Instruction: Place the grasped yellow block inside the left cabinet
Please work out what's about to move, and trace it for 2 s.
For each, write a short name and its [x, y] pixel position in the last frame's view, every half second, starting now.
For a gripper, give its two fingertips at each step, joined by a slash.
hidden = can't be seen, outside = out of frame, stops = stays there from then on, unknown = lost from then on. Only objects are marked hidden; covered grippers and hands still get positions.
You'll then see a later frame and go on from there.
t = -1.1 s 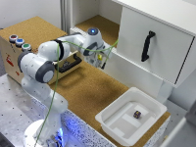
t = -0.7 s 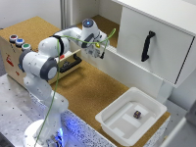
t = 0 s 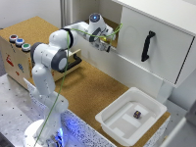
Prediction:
gripper: [107, 37]/[103, 35] [109, 36]/[105, 35] [109, 35]/[101, 32] [106, 37]/[96, 32] [110, 55]/[101, 50]

